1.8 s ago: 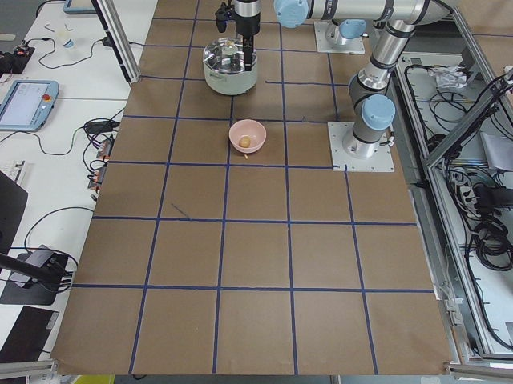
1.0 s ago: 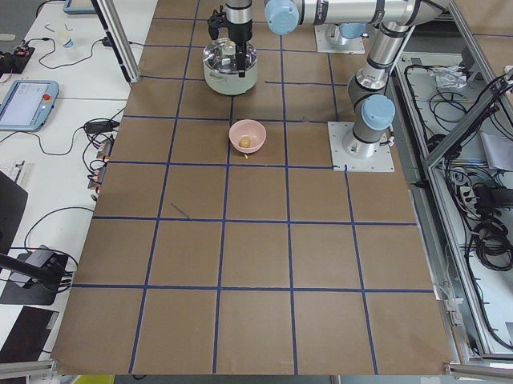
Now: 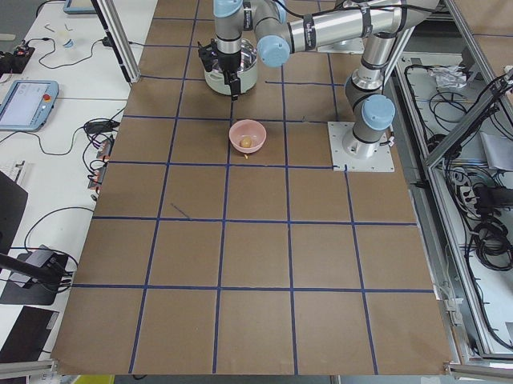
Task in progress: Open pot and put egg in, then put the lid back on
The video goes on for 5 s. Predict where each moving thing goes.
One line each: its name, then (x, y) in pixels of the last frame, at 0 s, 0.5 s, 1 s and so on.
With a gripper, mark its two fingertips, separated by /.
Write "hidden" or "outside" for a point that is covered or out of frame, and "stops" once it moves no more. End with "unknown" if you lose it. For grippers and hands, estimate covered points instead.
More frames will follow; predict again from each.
glass pot lid: (229, 54) (229, 54) (229, 54) (229, 54) (229, 54) (229, 54) (229, 54) (229, 54) (229, 54) (227, 47) (225, 38)
robot's left gripper: (235, 101)/(228, 86) (246, 120)/(232, 108) (254, 130)/(238, 121) (257, 136)/(238, 128) (257, 135)/(237, 129) (258, 135)/(237, 131) (259, 138)/(238, 134) (257, 141)/(237, 138) (257, 142)/(236, 139) stops
robot's right gripper: outside outside outside outside (233, 21)/(235, 11) (231, 40)/(233, 30) (230, 49)/(233, 38) (229, 52)/(231, 41) (230, 53)/(233, 43) (231, 54)/(233, 47) (228, 49)/(230, 42)

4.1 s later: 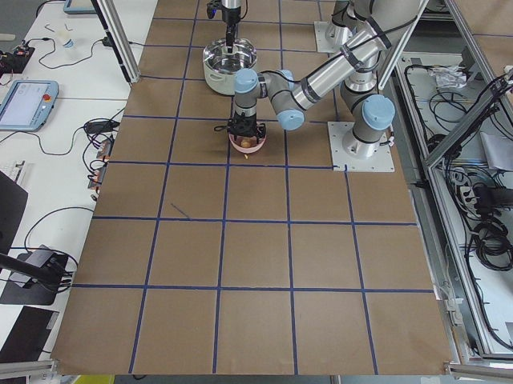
brown egg: (246, 142) (246, 143) (245, 143) (245, 143) (245, 143) (245, 143) (243, 142) (238, 135) (231, 115) (226, 91) (223, 80)
glass pot lid: (229, 54) (227, 45) (225, 37) (224, 27) (227, 16) (230, 5) hidden hidden (231, 0) hidden hidden
robot's left gripper: (257, 143)/(237, 140) (258, 144)/(237, 141) (257, 145)/(238, 142) (255, 146)/(240, 144) (254, 146)/(241, 145) (252, 146)/(241, 145) (250, 146)/(240, 145) (244, 140)/(233, 139) (236, 120)/(225, 117) (232, 91)/(221, 88) (230, 67)/(220, 65)
robot's right gripper: (231, 54)/(233, 44) (231, 53)/(232, 47) (227, 46)/(229, 40) (225, 19)/(226, 13) outside outside stops

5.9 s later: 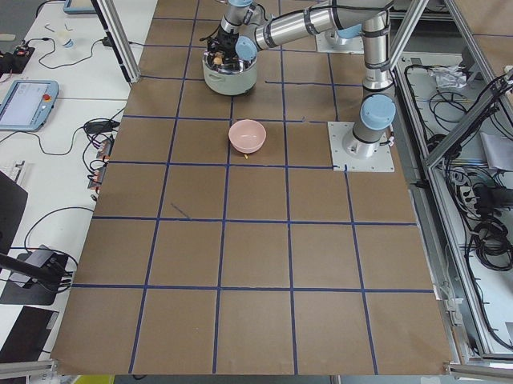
glass pot lid: hidden hidden hidden hidden hidden hidden (227, 28) (227, 37) (228, 46) (228, 52) (228, 53)
robot's left gripper: (222, 63)/(213, 60) (219, 66)/(210, 63) (221, 68)/(210, 65) (223, 62)/(206, 55) (229, 55)/(210, 46) (235, 61)/(215, 50) (249, 65)/(232, 52) (253, 71)/(244, 56) (246, 70)/(245, 54) (243, 68)/(244, 52) (246, 63)/(247, 48)
robot's right gripper: outside outside outside outside outside (236, 1)/outside (230, 24)/(231, 19) (228, 41)/(229, 36) (228, 47)/(229, 42) (230, 50)/(231, 45) (231, 52)/(231, 46)

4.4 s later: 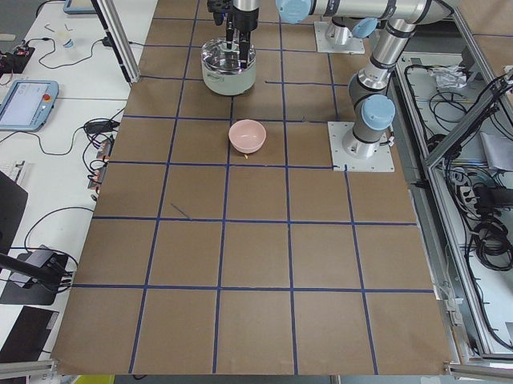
robot's right gripper: (230, 50)/(231, 44) (231, 52)/(231, 46) (231, 52)/(231, 47) (231, 52)/(231, 47) (230, 52)/(230, 46) (230, 51)/(230, 46) (230, 51)/(230, 45) (224, 36)/(225, 29) (223, 11)/(226, 3) outside outside

